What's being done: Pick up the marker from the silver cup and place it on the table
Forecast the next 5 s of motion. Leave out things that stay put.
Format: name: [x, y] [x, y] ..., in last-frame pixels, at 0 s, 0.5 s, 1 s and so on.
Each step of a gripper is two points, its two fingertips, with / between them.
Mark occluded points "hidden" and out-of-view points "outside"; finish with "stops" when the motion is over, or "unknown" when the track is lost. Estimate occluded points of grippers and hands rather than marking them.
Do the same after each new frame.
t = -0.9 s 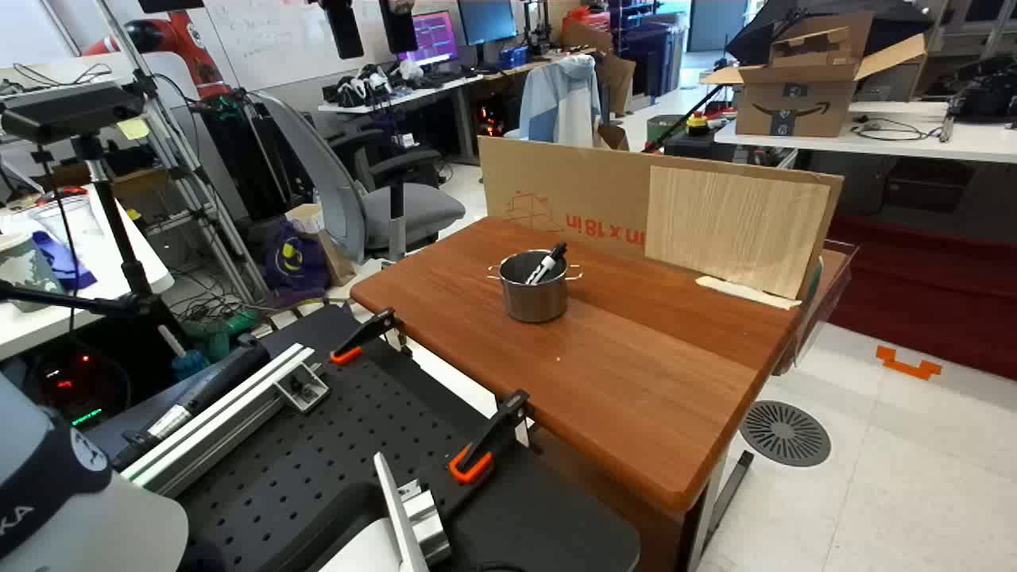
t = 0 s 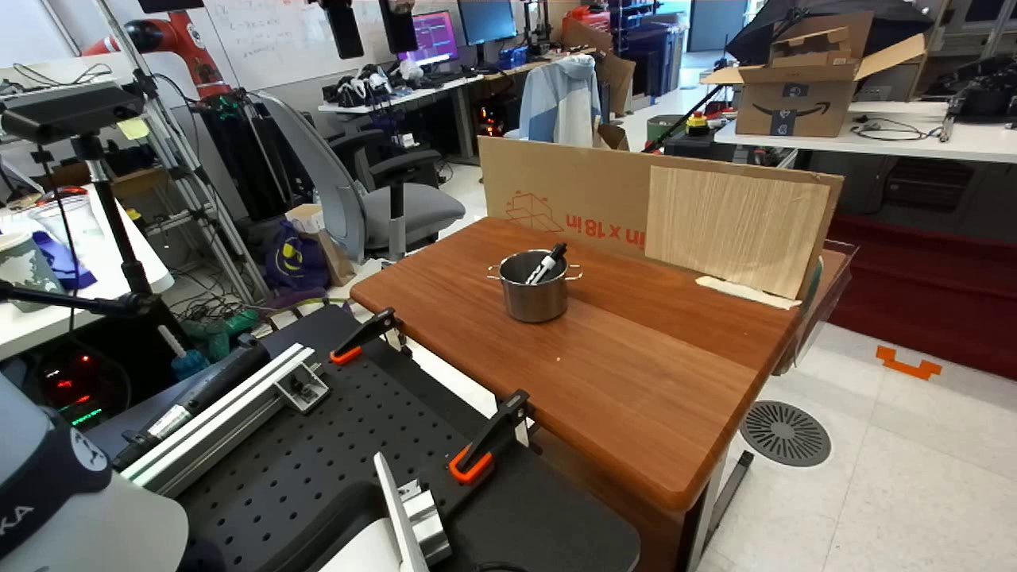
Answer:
black and white marker: [539, 272] [539, 272] [539, 272] [539, 272] [539, 272] [539, 272] [539, 273] [533, 267] [525, 232] [535, 206] [571, 212]
gripper: [405, 51]/[356, 57] [427, 64]/[380, 72] [515, 169]/[466, 162] [554, 231]/[511, 214] [570, 263]/[533, 240] [570, 265]/[539, 243] [564, 259]/[552, 250] [559, 252]/[553, 247] [553, 216]/[548, 210] [563, 179]/[560, 172] [601, 200]/[601, 190]

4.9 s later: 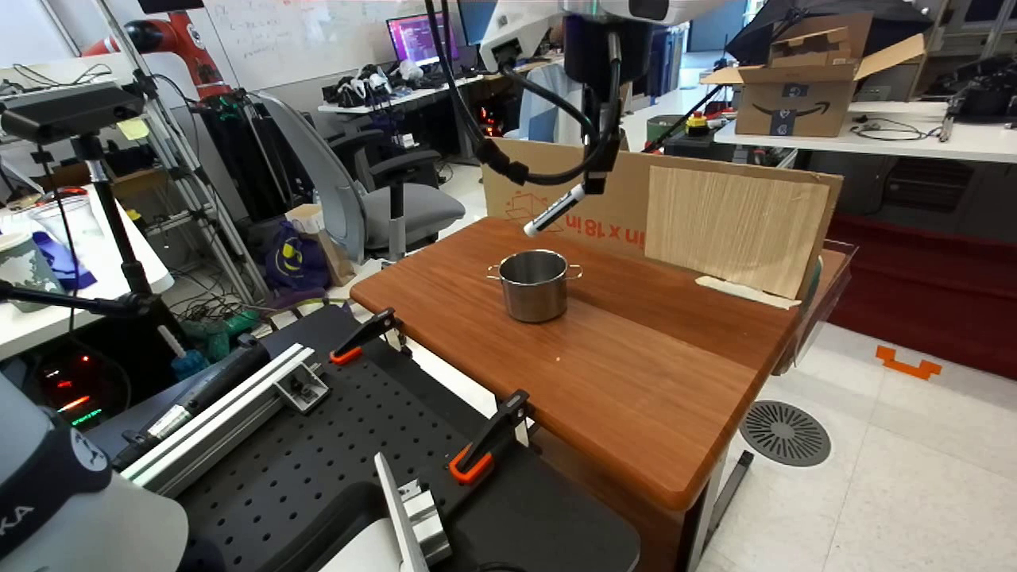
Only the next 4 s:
black and white marker: [563, 207] [594, 229] [621, 251] [620, 269] [618, 286] [617, 300] stops
gripper: [594, 193]/[593, 184] [623, 220]/[625, 210] [650, 245]/[652, 237] [651, 289]/[654, 280] [648, 310]/[651, 301] [645, 314]/[656, 287] [645, 315]/[661, 276] [639, 268]/[651, 231] [629, 251]/[639, 214]

